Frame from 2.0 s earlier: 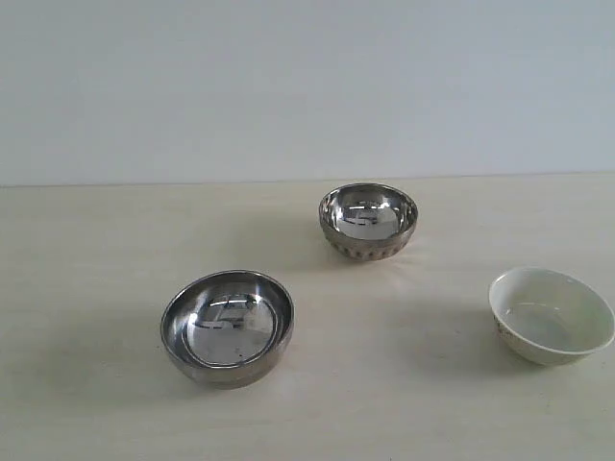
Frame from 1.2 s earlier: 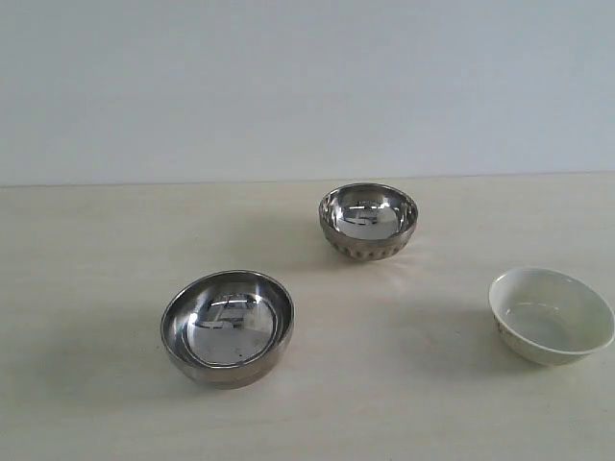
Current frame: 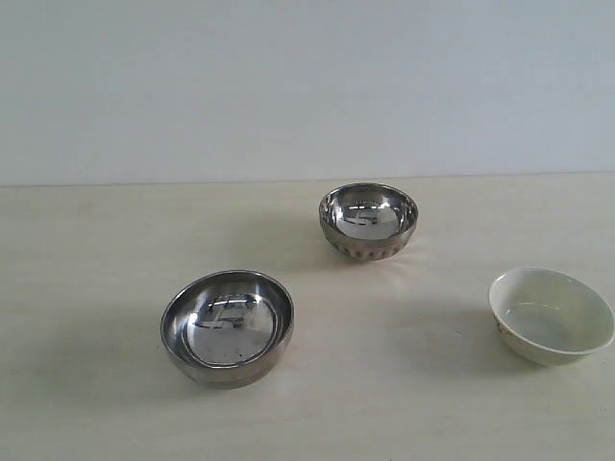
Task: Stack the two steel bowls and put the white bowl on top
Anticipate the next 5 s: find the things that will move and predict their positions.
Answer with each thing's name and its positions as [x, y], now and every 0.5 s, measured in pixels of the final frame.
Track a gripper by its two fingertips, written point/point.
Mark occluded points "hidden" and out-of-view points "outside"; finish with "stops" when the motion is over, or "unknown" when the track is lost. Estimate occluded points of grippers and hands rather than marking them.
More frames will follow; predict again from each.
large smooth steel bowl: [228, 328] [228, 328] [228, 328] [228, 328] [225, 331] [222, 333] [280, 313] [351, 300] [371, 300] [371, 310] [373, 311]
robot's right gripper: outside [589, 123]/outside [366, 220]/[446, 229] [232, 296]/[306, 291] [228, 320]/[297, 316] [256, 333]/[278, 331] [271, 274]/[293, 273] [387, 288]/[408, 289] [401, 281]/[422, 282] [401, 295]/[422, 296] [398, 297]/[425, 298]

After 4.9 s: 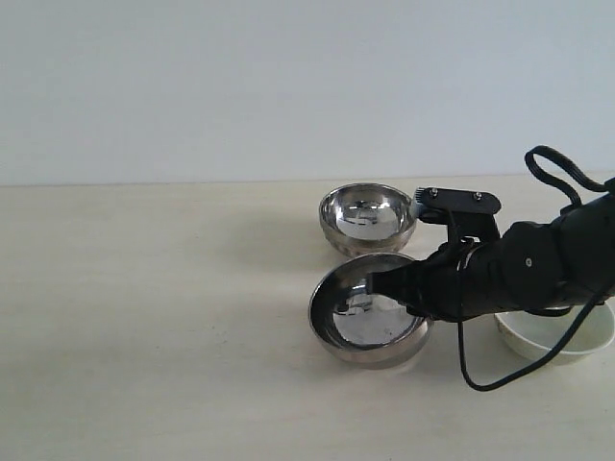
large smooth steel bowl: [371, 310] [379, 315] [382, 317] stops
steel bowl with dimpled base: [368, 222] [368, 222] [368, 222] [368, 222] [368, 222] [366, 220] [367, 237] [369, 258] [372, 278] [380, 290] [382, 299]
robot's right gripper: [401, 296]/[422, 297] [388, 295]/[434, 297] [386, 236]/[433, 237] [392, 191]/[436, 198] [386, 205]/[422, 216] [391, 225]/[409, 230] [405, 174]/[424, 178] [435, 233]/[456, 235] [394, 254]/[416, 253] [403, 267]/[424, 265] [403, 262]/[425, 260]

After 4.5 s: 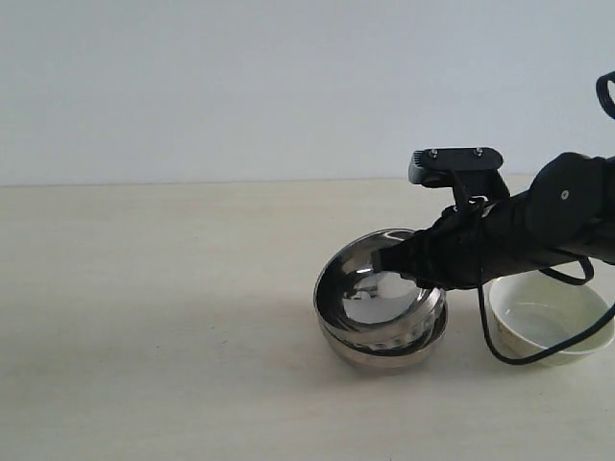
steel bowl with dimpled base: [380, 290] [382, 299] [385, 308] [387, 317] stops
white ceramic bowl: [552, 316] [552, 316] [552, 316] [552, 316] [552, 316] [552, 316] [552, 316] [552, 316] [551, 317] [548, 303] [480, 272]
robot's right gripper: [403, 267]/[424, 265] [403, 262]/[425, 260] [395, 265]/[432, 260] [384, 244]/[419, 240] [407, 278]/[407, 278] [421, 288]/[421, 288] [570, 258]/outside [570, 320]/outside [583, 338]/[603, 343] [593, 321]/[593, 321] [562, 275]/[563, 275]

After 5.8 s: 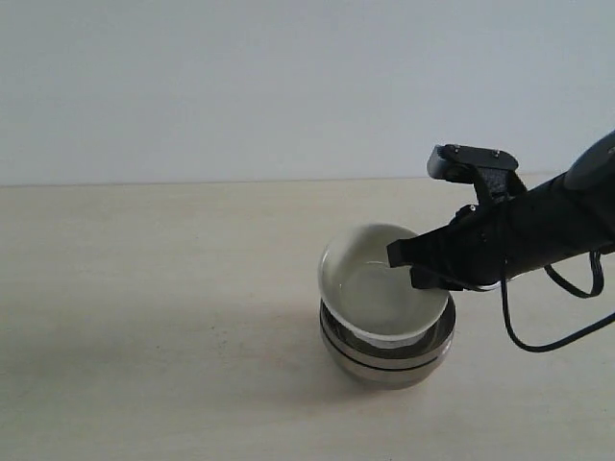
large smooth steel bowl: [386, 328] [386, 329] [386, 331] [405, 331] [407, 330] [407, 330] [406, 331] [402, 331] stops
steel bowl with dimpled base: [387, 317] [387, 317] [387, 320] [406, 319] [408, 318] [408, 318] [407, 318] [402, 319] stops
white ceramic bowl: [383, 285] [383, 298] [382, 308] [402, 311] stops
robot's right gripper: [418, 276]/[418, 276] [417, 292]/[418, 292] [414, 299]/[421, 299] [406, 238]/[445, 238] [377, 263]/[377, 263] [357, 311]/[357, 311] [342, 277]/[342, 277] [345, 297]/[345, 297] [374, 251]/[374, 251] [455, 282]/[455, 282] [427, 275]/[427, 275]

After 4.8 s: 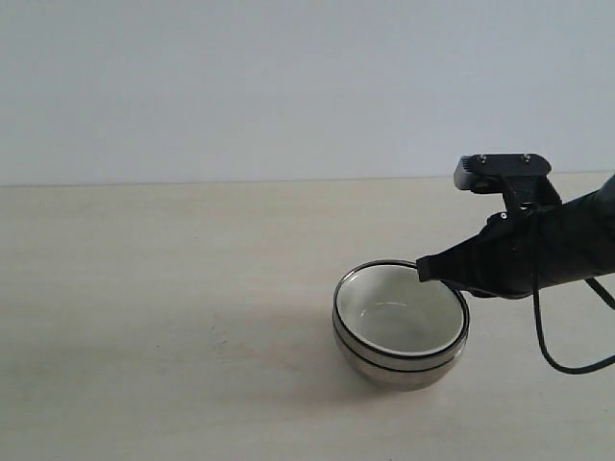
robot's right gripper: [453, 277]/[453, 277] [381, 306]/[382, 306] [386, 320]/[386, 320] [368, 307]/[369, 307] [383, 175]/[384, 175] [435, 158]/[435, 158] outside [452, 246]/[452, 246] [397, 319]/[397, 319] [396, 258]/[396, 258] [516, 139]/[516, 139]

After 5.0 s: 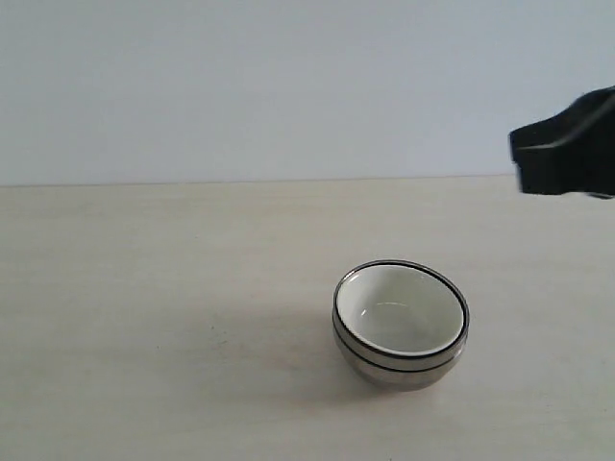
robot's right gripper: [516, 139]/[516, 139] outside outside outside outside outside outside outside outside stops

